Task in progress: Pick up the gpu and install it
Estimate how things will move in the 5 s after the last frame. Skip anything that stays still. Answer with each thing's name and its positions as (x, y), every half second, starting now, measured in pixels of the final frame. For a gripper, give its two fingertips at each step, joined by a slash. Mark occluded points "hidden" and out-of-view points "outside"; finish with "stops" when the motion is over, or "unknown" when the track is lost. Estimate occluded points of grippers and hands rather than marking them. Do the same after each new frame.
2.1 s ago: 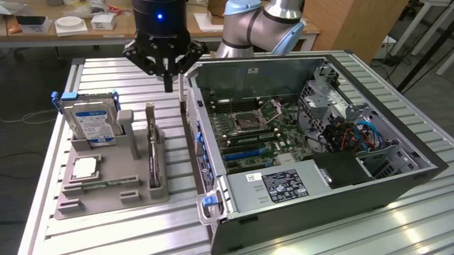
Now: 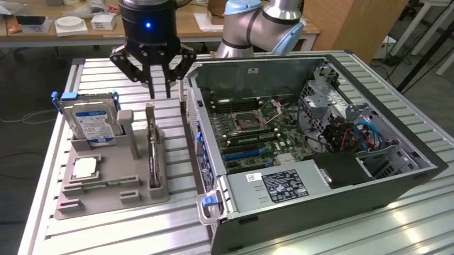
gripper: (167, 95)/(152, 96) (166, 101)/(152, 102) (167, 110)/(153, 111) (168, 117)/(154, 118) (166, 122)/(151, 123) (163, 126)/(149, 127) (161, 130)/(147, 131) (160, 134)/(146, 135) (160, 136)/(146, 137) (162, 137)/(144, 138) (161, 140)/(144, 141)

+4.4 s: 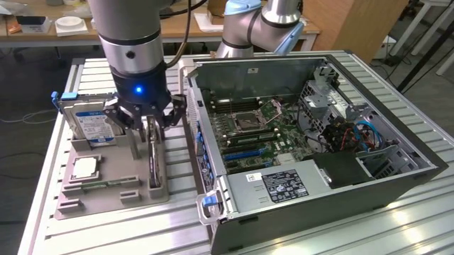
gripper: (161, 136)/(144, 138) (161, 139)/(144, 141) (161, 142)/(144, 144) (161, 145)/(144, 146) (161, 147)/(144, 149) (160, 150)/(144, 152) (160, 151)/(144, 153) (161, 154)/(145, 156) stops

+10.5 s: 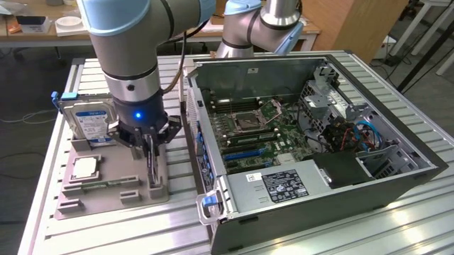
graphics card: (151, 149) (151, 145) (149, 141) (148, 136) (147, 130) (146, 124) (144, 117) (143, 110) (141, 103) (146, 100) (152, 99)
gripper: (155, 152)/(147, 153) (155, 148)/(146, 149) (154, 143)/(145, 144) (153, 138)/(144, 139) (152, 132)/(143, 133) (151, 126)/(141, 127) (150, 119)/(140, 120) (148, 111)/(138, 112) (147, 102)/(136, 103) (146, 99)/(136, 100) (150, 98)/(140, 99)

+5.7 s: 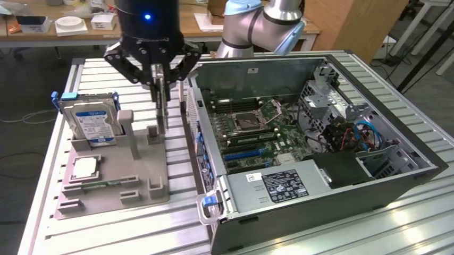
graphics card: (160, 98) (173, 97) (186, 96) (199, 96) (212, 95) (223, 94) (234, 94) (245, 93) (254, 93) (263, 92) (272, 91)
gripper: (166, 97)/(155, 98) (178, 96)/(168, 97) (190, 95)/(181, 96) (203, 94)/(193, 95) (214, 93)/(205, 94) (225, 92)/(216, 93) (235, 91)/(226, 92) (244, 91)/(236, 91) (254, 90)/(246, 91) (263, 89)/(255, 90) (272, 89)/(264, 89)

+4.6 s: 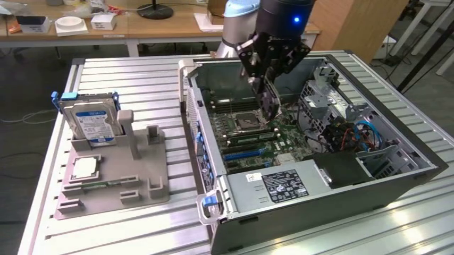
graphics card: (265, 92) (273, 91) (281, 90) (284, 90) stops
gripper: (265, 89)/(257, 90) (274, 88)/(266, 89) (283, 88)/(275, 89) (286, 87)/(279, 88) stops

